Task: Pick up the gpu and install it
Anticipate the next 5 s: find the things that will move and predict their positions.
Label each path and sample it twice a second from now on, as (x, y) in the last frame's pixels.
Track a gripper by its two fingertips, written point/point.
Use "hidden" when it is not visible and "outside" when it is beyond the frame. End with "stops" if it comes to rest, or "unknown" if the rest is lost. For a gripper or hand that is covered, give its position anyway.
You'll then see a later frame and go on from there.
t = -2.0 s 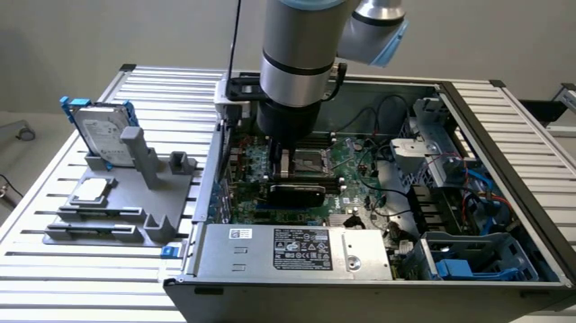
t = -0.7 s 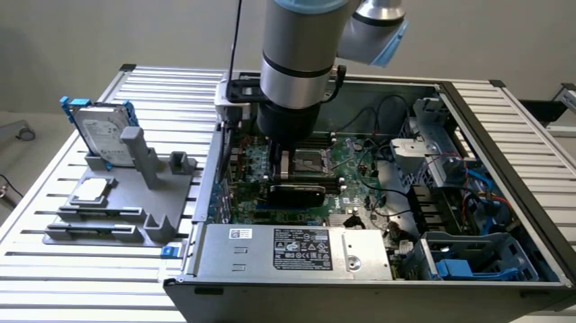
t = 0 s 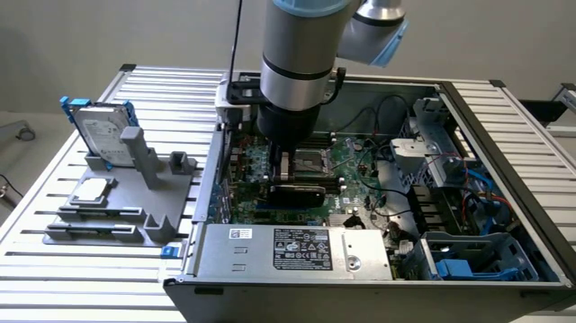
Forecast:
gripper: (275, 181)/(275, 181) (275, 181)/(275, 181) (275, 182)/(275, 183) (275, 183)/(275, 183) (275, 177)/(275, 177) (270, 177)/(270, 177) (264, 177)/(264, 177) (258, 177)/(258, 177) (253, 178)/(253, 178) (250, 179)/(250, 179) (248, 179)/(248, 179)

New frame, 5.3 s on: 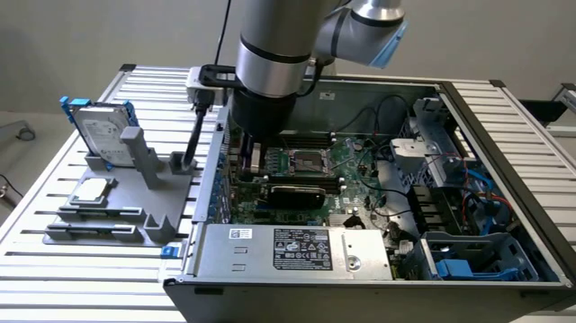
gripper: (247, 178)/(247, 178) (243, 176)/(243, 176) (240, 175)/(240, 175) (238, 175)/(238, 175) (237, 176)/(237, 176) (236, 175)/(236, 176) stops

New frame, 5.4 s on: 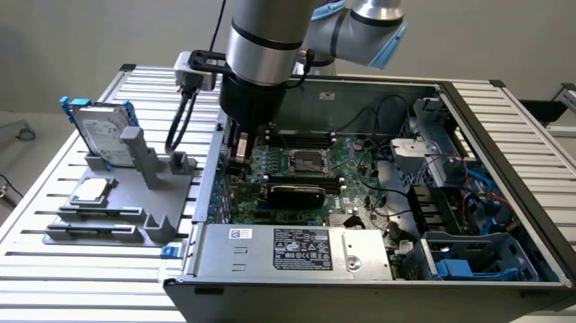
gripper: (233, 171)/(233, 172) (232, 171)/(232, 171) (232, 171)/(232, 171) (232, 171)/(232, 171) (232, 171)/(232, 172) (232, 170)/(232, 170) (234, 166)/(234, 167) (240, 166)/(240, 166) (248, 166)/(248, 166) (256, 167)/(256, 167) (267, 168)/(267, 169)

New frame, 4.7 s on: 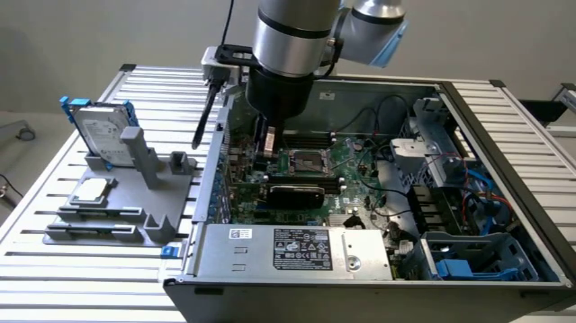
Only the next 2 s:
gripper: (261, 168)/(261, 168) (271, 169)/(271, 169) (280, 169)/(280, 169) stops

